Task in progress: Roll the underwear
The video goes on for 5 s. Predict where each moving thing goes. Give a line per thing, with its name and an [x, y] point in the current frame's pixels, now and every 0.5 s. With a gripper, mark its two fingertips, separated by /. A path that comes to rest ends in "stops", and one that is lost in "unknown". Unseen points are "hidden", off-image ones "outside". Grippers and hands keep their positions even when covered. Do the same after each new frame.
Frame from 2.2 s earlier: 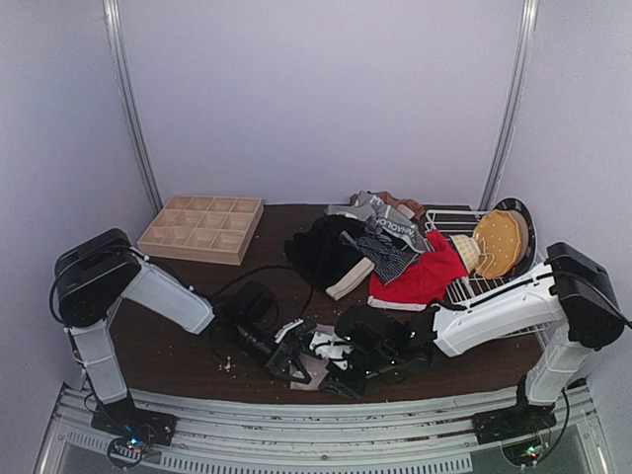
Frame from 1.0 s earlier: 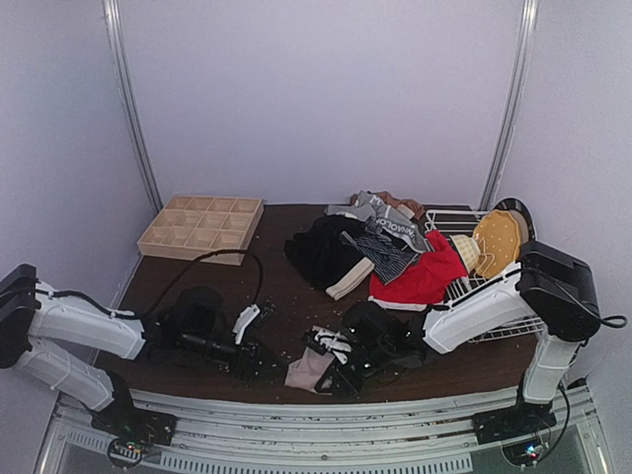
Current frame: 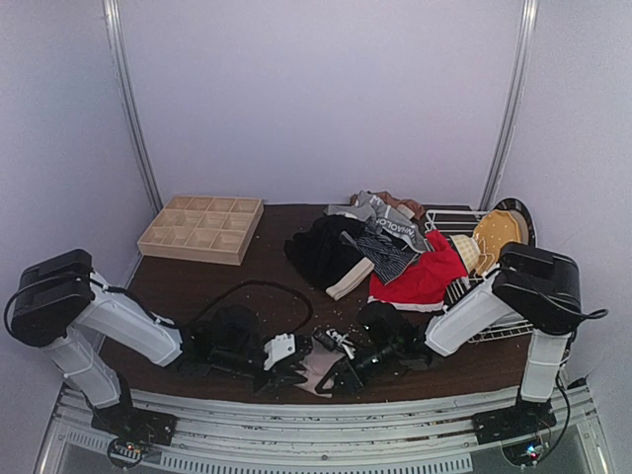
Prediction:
pale pink underwear: [317, 365] [321, 363] [333, 371] [337, 371] [336, 372] [335, 375] [335, 377] [340, 372] [344, 371] [347, 374] [350, 380]
left gripper: [306, 381]/[307, 369] [310, 382]/[311, 374] [322, 386]/[324, 379] [324, 386]/[328, 380] [328, 387]/[332, 383] [315, 386]/[322, 381] [294, 387]/[305, 381] [314, 394]/[317, 384] [328, 390]/[329, 380] [331, 389]/[333, 381] [332, 394]/[336, 388]
right gripper: [315, 391]/[319, 385] [325, 397]/[330, 389] [335, 396]/[344, 379] [335, 407]/[342, 397] [331, 404]/[338, 396] [333, 398]/[339, 392] [334, 392]/[339, 387] [337, 389]/[341, 384] [338, 388]/[342, 383] [343, 390]/[349, 382] [351, 396]/[360, 380]

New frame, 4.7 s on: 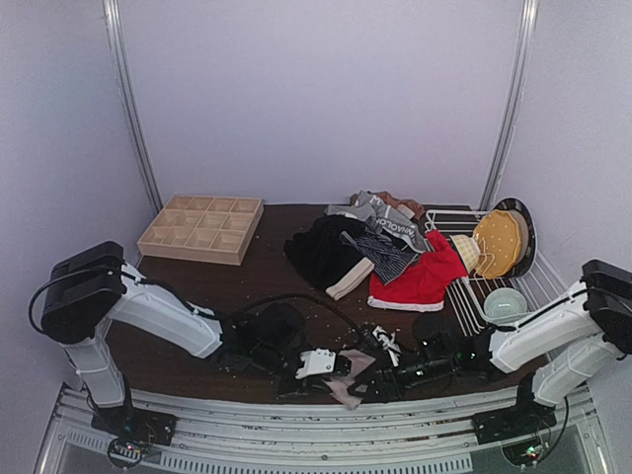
left gripper: [331, 391]/[334, 383] [333, 397]/[338, 393] [333, 395]/[338, 391] [333, 394]/[338, 390] [335, 391]/[340, 387] [335, 389]/[340, 385] [307, 367]/[318, 362] [302, 380]/[316, 372] [319, 387]/[327, 377] [335, 385]/[337, 375] [338, 383]/[340, 376]
right gripper: [348, 392]/[354, 380] [354, 400]/[365, 380] [359, 393]/[373, 371] [361, 389]/[376, 369] [351, 406]/[359, 390] [347, 400]/[352, 391] [345, 395]/[350, 390] [343, 389]/[347, 384] [341, 386]/[345, 381] [341, 384]/[345, 379] [348, 385]/[355, 376]

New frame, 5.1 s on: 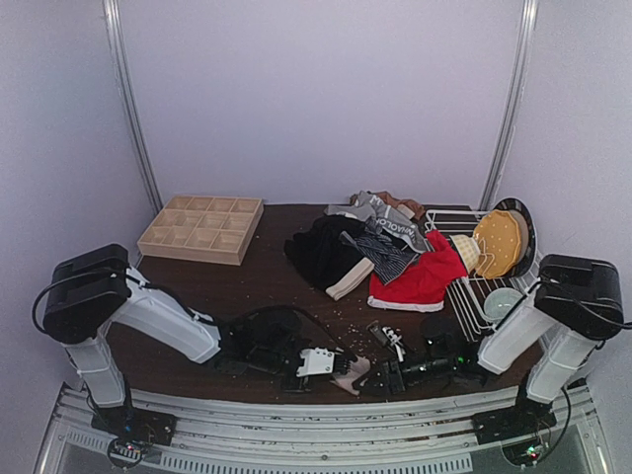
pale pink underwear: [349, 373] [348, 378] [348, 378] [348, 379] [346, 378] [342, 376] [339, 372] [330, 361] [321, 356] stops
left gripper: [338, 383]/[340, 376] [334, 385]/[338, 381] [334, 385]/[340, 381] [337, 384]/[342, 380] [335, 384]/[341, 380] [320, 377]/[333, 382] [300, 360]/[317, 356] [278, 338]/[294, 326] [308, 350]/[313, 342] [314, 351]/[318, 345] [315, 351]/[319, 345]
right gripper: [352, 386]/[360, 374] [355, 387]/[366, 372] [359, 399]/[369, 381] [341, 403]/[352, 389] [342, 392]/[348, 386] [340, 381]/[346, 376] [340, 381]/[345, 375] [328, 368]/[332, 363] [316, 361]/[320, 357] stops

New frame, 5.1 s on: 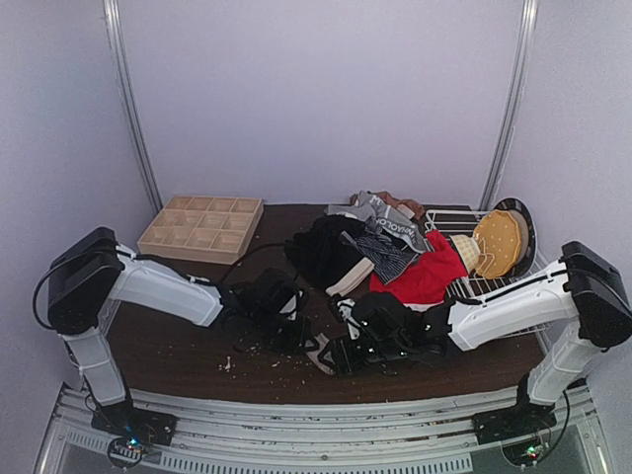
pale pink underwear: [321, 355] [320, 355] [320, 355] [305, 323] [284, 300] [279, 296] [272, 282] [237, 240] [220, 228] [224, 233] [226, 240]
left gripper: [315, 351]/[319, 345] [313, 350]/[318, 345] [316, 349]/[322, 344] [283, 325]/[290, 317] [278, 315]/[284, 308] [282, 305]/[285, 298] [276, 288]/[279, 282] [240, 244]/[244, 239] [221, 231]/[226, 230] [225, 234]/[231, 232] [225, 241]/[231, 239]
right gripper: [318, 359]/[322, 354] [318, 362]/[322, 356] [320, 361]/[324, 356] [305, 334]/[309, 329] [284, 316]/[288, 311] [280, 313]/[284, 308] [283, 318]/[289, 309] [329, 317]/[340, 309] [349, 336]/[359, 329] stops

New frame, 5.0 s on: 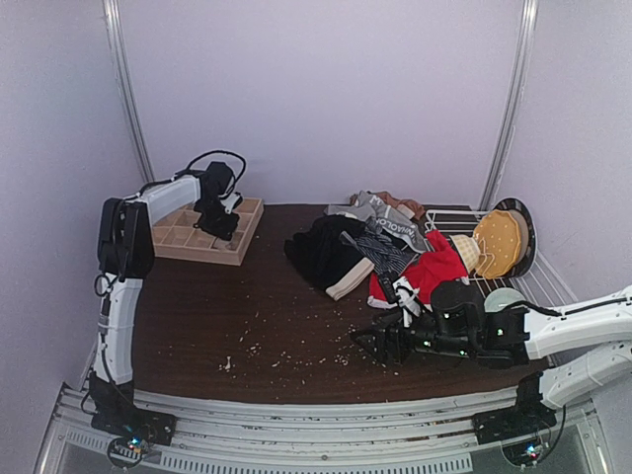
left gripper: [225, 241]/[231, 239] [226, 247]/[232, 246] [228, 250]/[234, 249] [224, 251]/[235, 251] [214, 247]/[234, 245] [208, 240]/[224, 232] [203, 241]/[216, 232] [229, 292]/[239, 283] [222, 298]/[231, 288] [226, 305]/[235, 296] [232, 323]/[242, 315]
right gripper: [350, 337]/[360, 330] [350, 337]/[360, 330] [350, 337]/[360, 330] [351, 334]/[362, 327] [353, 331]/[364, 324] [374, 314]/[379, 299] [406, 289]/[404, 261] [421, 286]/[423, 259] [424, 292]/[428, 264] [387, 278]/[387, 253] [393, 269]/[395, 249]

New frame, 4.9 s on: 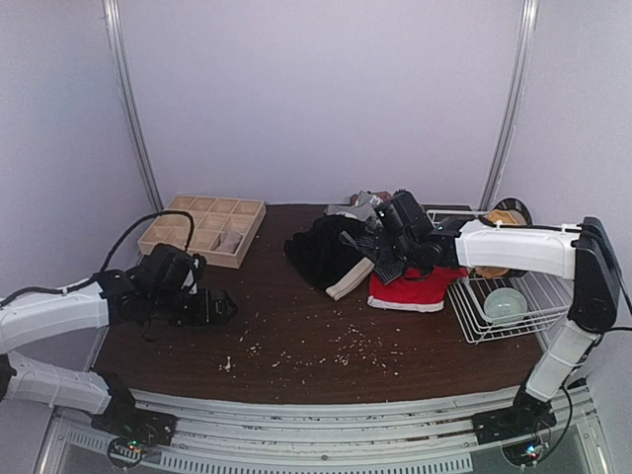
red underwear with white trim: [417, 276] [417, 276] [417, 276] [415, 277] [402, 283] [322, 290] [298, 345] stops
black underwear with cream waistband: [329, 256] [329, 256] [329, 256] [329, 256] [329, 256] [329, 256] [329, 256] [329, 256] [329, 256] [344, 237] [356, 239]
navy striped underwear: [383, 254] [383, 254] [383, 254] [383, 254] [382, 254] [385, 257] [385, 257] [385, 257] [385, 257] [396, 249] [405, 243]
gray underwear with lettered waistband: [381, 219] [381, 219] [381, 219] [381, 219] [381, 219] hidden [381, 219] [381, 219] [381, 219] [385, 211] [394, 208]
left gripper: [228, 318]/[238, 309] [241, 334]/[251, 328] [244, 333]/[254, 326] [247, 334]/[257, 328] [249, 334]/[259, 329] [240, 317]/[250, 310] [214, 309]/[223, 300] [214, 323]/[222, 315] [219, 329]/[228, 322] [224, 333]/[234, 326] [225, 322]/[235, 315]
right gripper: [383, 267]/[384, 246] [415, 275]/[419, 258] [420, 277]/[425, 266] [417, 272]/[422, 265] [406, 269]/[410, 264] [322, 233]/[322, 225] [348, 313]/[345, 304] [329, 334]/[308, 320] [313, 282]/[301, 261] [345, 253]/[337, 238] [344, 216]/[343, 200]

